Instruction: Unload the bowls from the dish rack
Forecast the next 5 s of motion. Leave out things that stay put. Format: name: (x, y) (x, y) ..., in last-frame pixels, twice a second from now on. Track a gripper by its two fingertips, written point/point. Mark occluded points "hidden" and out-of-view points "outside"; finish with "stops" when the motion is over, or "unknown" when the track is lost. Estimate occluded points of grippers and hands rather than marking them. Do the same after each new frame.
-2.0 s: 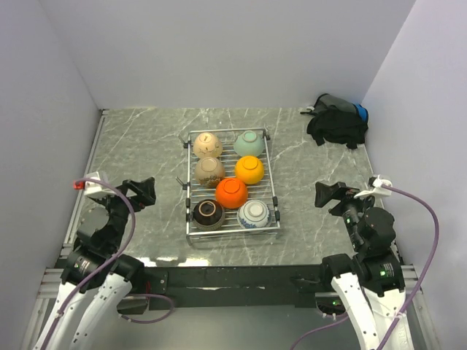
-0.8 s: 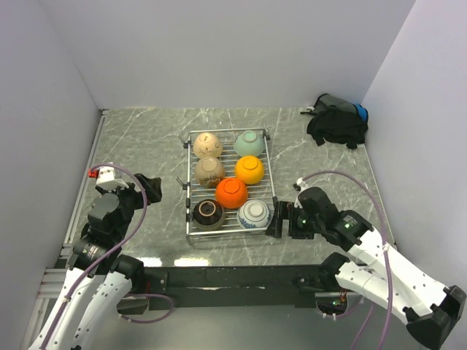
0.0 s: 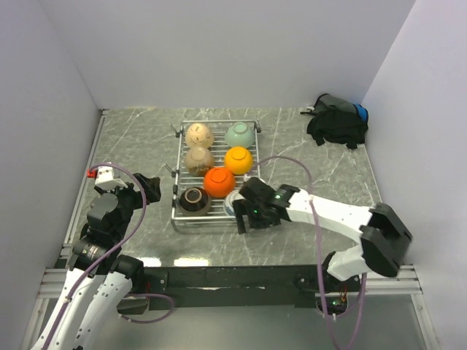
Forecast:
metal wire dish rack: (217, 172) (201, 158) stops
orange bowl with white inside: (219, 182) (196, 166) (196, 166) (196, 166) (196, 166) (198, 166) (197, 166) (195, 165) (193, 164) (192, 161) (195, 153)
yellow bowl: (239, 160) (220, 150) (220, 149) (220, 149) (220, 149) hidden hidden hidden hidden hidden hidden
blue and white patterned bowl: (239, 204) hidden (209, 190) stops
cream patterned bowl: (199, 136) (190, 121) (190, 121) (190, 121) (190, 121) (190, 121) (190, 121) (190, 121) (190, 121) (190, 121) hidden
tan patterned bowl: (199, 161) (183, 144) stops
pale green bowl: (239, 136) (229, 127) stops
dark brown bowl: (194, 201) (169, 180) (169, 179) (169, 179) (169, 179) hidden hidden hidden hidden hidden hidden
robot's left gripper: (133, 183)/(158, 178) (138, 184)/(162, 178) (165, 165)/(191, 162) (200, 168)/(225, 174) (202, 158)/(225, 164) (195, 153)/(216, 160) (197, 157)/(218, 165) (194, 158)/(213, 167) (195, 157)/(209, 165) (195, 156)/(209, 163) (197, 146)/(213, 152)
robot's right gripper: (239, 231)/(263, 226) (195, 206)/(216, 197) (243, 189)/(267, 184) (266, 198)/(289, 198) (266, 202)/(289, 201) (266, 203)/(288, 202) (265, 204)/(287, 203) (264, 206)/(286, 205) (264, 206)/(286, 205) (264, 205)/(286, 204) (253, 191)/(271, 185)

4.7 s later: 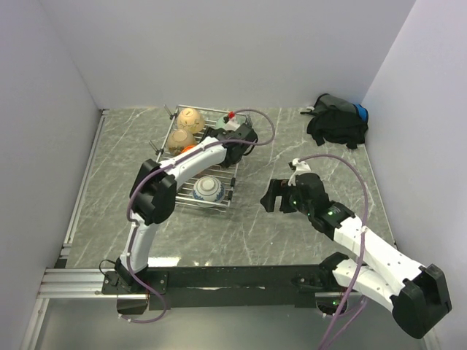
orange bowl with white inside: (192, 158) (196, 150) (203, 144) (213, 144) (225, 144) (261, 149) (312, 157) (318, 168) stops
robot's left gripper: (195, 152)/(209, 159) (197, 142)/(215, 146) (196, 134)/(215, 132) (208, 136)/(225, 132) (209, 139)/(227, 134) (165, 147)/(192, 145) (145, 167)/(173, 166) (138, 165)/(167, 162) (139, 165)/(168, 162) (147, 165)/(175, 164) (174, 140)/(201, 143)
robot's right gripper: (261, 200)/(283, 198) (245, 184)/(261, 176) (225, 167)/(237, 155) (212, 152)/(220, 141) (214, 154)/(214, 153) (249, 162)/(250, 162) (298, 155)/(299, 155) (305, 175)/(306, 175) (296, 174)/(313, 170) (288, 155)/(314, 152) (293, 158)/(317, 160)

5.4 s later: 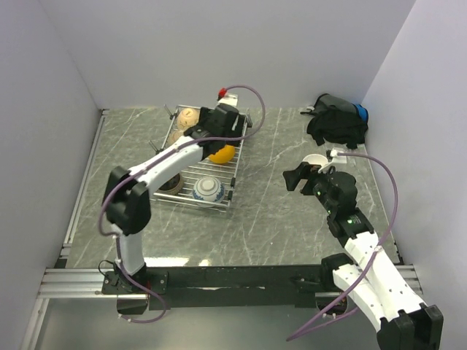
yellow bowl: (220, 149) (220, 150) (212, 156) (206, 161) (205, 161) (202, 160) (201, 159) (199, 159) (196, 159) (199, 152) (205, 147)
robot's left gripper: (207, 130)/(232, 136) (205, 132)/(228, 136) (188, 143)/(210, 146) (198, 140)/(222, 146) (203, 149)/(224, 157) (204, 153)/(223, 162) (202, 152)/(219, 163) (201, 153)/(215, 163) (198, 152)/(212, 160) (199, 145)/(216, 150) (196, 139)/(216, 138)
robot's right gripper: (285, 172)/(306, 173) (283, 175)/(304, 175) (281, 177)/(301, 176) (280, 178)/(300, 177) (277, 181)/(296, 180) (274, 184)/(293, 182) (273, 185)/(292, 183) (272, 186)/(291, 183) (271, 187)/(289, 183) (251, 194)/(266, 182) (235, 186)/(246, 169)

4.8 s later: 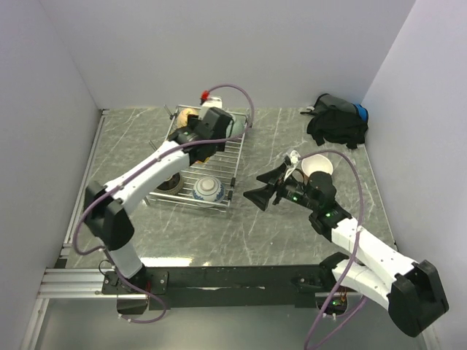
yellow bowl: (200, 149) (211, 146) (218, 146) (228, 149) hidden (320, 155) (319, 162) (318, 167) stops
robot's left gripper: (196, 139)/(215, 141) (204, 140)/(223, 137) (210, 143)/(227, 139) (207, 148)/(230, 142) (161, 149)/(190, 148) (149, 155)/(178, 155) (139, 155)/(169, 152) (139, 155)/(168, 152) (150, 160)/(179, 159) (179, 169)/(206, 171) (193, 181)/(219, 185)
robot's right gripper: (244, 192)/(256, 177) (226, 174)/(235, 155) (216, 164)/(223, 150) (222, 163)/(222, 163) (269, 159)/(269, 159) (309, 159)/(310, 159) (309, 168)/(310, 168) (300, 169)/(312, 167) (288, 160)/(310, 156) (283, 170)/(306, 167) (277, 185)/(297, 182)

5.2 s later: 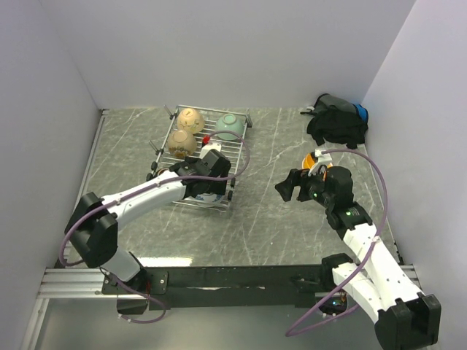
blue and white patterned bowl: (209, 190) (201, 186) (200, 182) (200, 182) (200, 182) (201, 182) (202, 182) (201, 181) (199, 177) (195, 172) (195, 168)
robot's left gripper: (193, 182)/(218, 187) (192, 174)/(207, 176) (186, 153)/(204, 154) (195, 161)/(219, 168) (195, 171)/(217, 181) (199, 174)/(219, 186) (198, 173)/(216, 187) (198, 173)/(215, 186) (200, 170)/(215, 180) (196, 167)/(212, 176) (199, 160)/(214, 170)

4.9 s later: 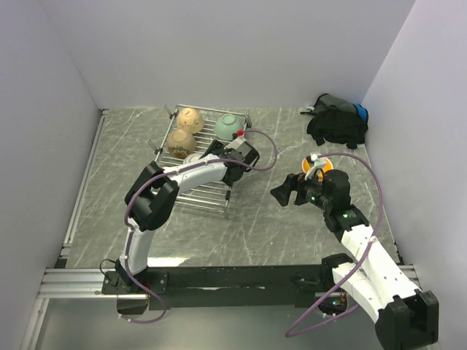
blue and white patterned bowl: (195, 168) (195, 167) (195, 167) (195, 166) hidden (199, 151) (203, 151) (208, 145) (209, 144) (223, 154) (252, 168)
robot's left gripper: (199, 160)/(214, 170) (197, 159)/(214, 171) (195, 160)/(211, 172) (197, 161)/(209, 172) (199, 152)/(213, 162) (194, 143)/(214, 148) (195, 148)/(213, 148) (197, 147)/(211, 143) (198, 147)/(211, 143) (181, 135)/(202, 134) (142, 146)/(169, 142)
robot's right gripper: (271, 190)/(289, 185) (271, 190)/(289, 184) (271, 191)/(289, 185) (271, 191)/(289, 185) (258, 196)/(275, 186) (231, 194)/(244, 177) (206, 172)/(219, 154) (194, 168)/(204, 152) (200, 159)/(201, 159) (218, 169)/(219, 167) (261, 179)/(262, 177)

